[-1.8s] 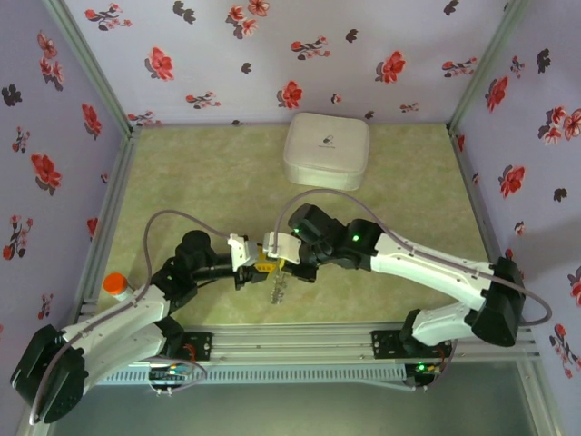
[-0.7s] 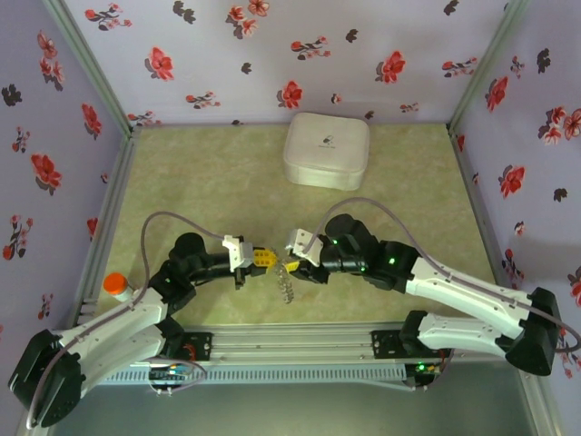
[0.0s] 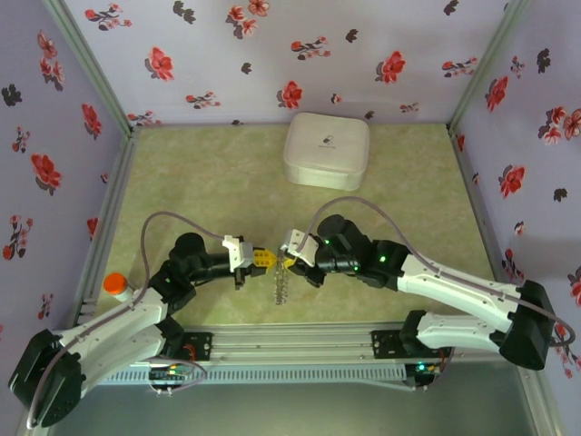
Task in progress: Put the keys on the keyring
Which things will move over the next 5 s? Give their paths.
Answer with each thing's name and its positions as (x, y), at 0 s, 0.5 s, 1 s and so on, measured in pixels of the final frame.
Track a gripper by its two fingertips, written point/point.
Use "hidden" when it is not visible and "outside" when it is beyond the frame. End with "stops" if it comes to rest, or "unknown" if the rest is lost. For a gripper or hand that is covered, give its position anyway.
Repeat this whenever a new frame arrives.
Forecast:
robot's left gripper: (277, 260)/(277, 261) (277, 262)/(277, 262) (277, 262)/(278, 263) (276, 257)/(278, 264) (277, 266)/(278, 274) (277, 266)/(278, 274) (277, 269)/(278, 273) (278, 270)/(278, 270) (278, 265)/(278, 266) stops

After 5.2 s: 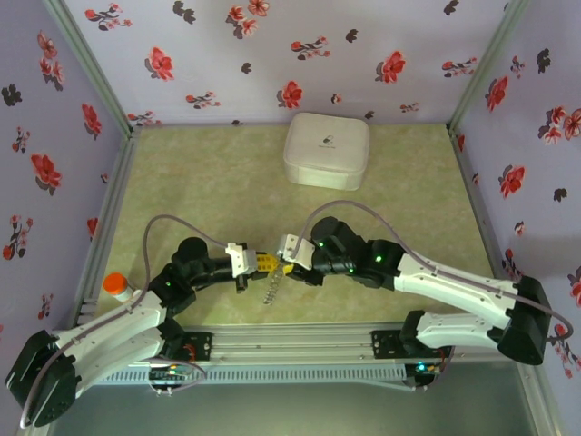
metal disc with keyrings: (275, 281) (275, 282) (274, 282) (288, 284) (279, 285) (277, 283) (283, 283) (285, 281) (284, 281) (282, 282) (281, 290)

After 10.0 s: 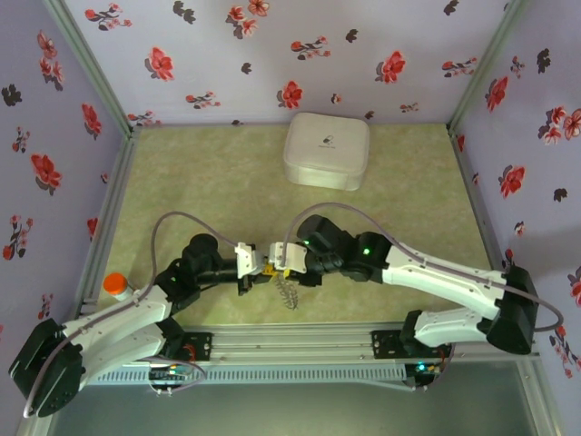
key with green tag: hidden (274, 259) (276, 258) (281, 260) hidden hidden (282, 263) (279, 261) (282, 262) (284, 265) (285, 269)

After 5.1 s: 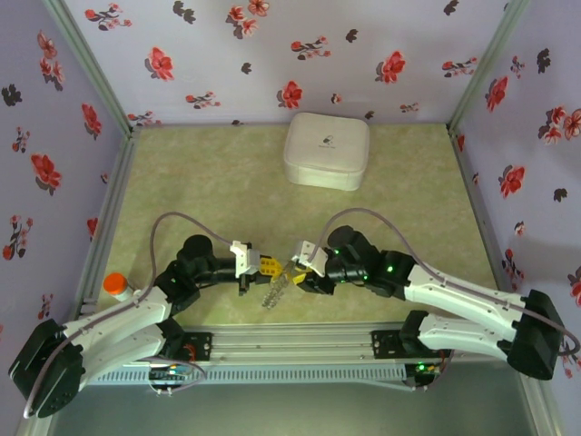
metal disc with keyrings: (280, 285) (281, 286) (280, 282) (280, 281) (286, 281) (295, 282) (296, 281) (270, 276) (239, 278) (274, 280) (292, 278)
key with green tag: (285, 270) (283, 272) (281, 271) (280, 271) (285, 272) (292, 274) (291, 275) (257, 276) (215, 274) (277, 255) (297, 247)
key with yellow tag: (290, 275) (290, 273) (286, 274) (285, 273) (290, 272) (295, 271) (294, 270) (269, 271) hidden hidden hidden
robot's left gripper: (283, 270)/(283, 270) (282, 268)/(282, 269) (281, 263)/(281, 264) (281, 263)/(281, 263) (281, 262)/(281, 263) (282, 264)/(282, 265) (279, 251)/(283, 271) (229, 202)/(250, 218) (194, 191)/(221, 199) (197, 191)/(226, 201) (198, 191)/(227, 202)
robot's right gripper: (295, 280)/(297, 270) (286, 284)/(290, 271) (283, 276)/(285, 271) (285, 272)/(286, 271) (290, 268)/(291, 267) (295, 266)/(295, 265) (297, 263)/(298, 262) (266, 268)/(266, 267) (258, 259)/(258, 258) (313, 267)/(313, 266) (339, 265)/(339, 253)

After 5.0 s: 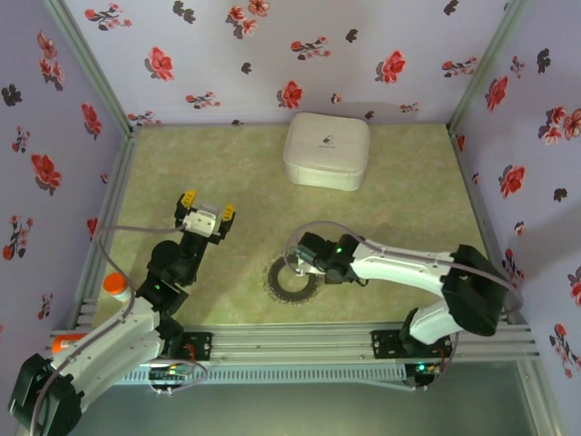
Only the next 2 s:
robot's left gripper: (198, 191)/(227, 202) (200, 193)/(230, 205) (168, 200)/(197, 201) (157, 204)/(185, 203) (153, 205)/(181, 202)
robot's right gripper: (339, 266)/(339, 253) (370, 205)/(389, 198) (403, 199)/(424, 202) (407, 196)/(426, 201) (396, 200)/(416, 204)

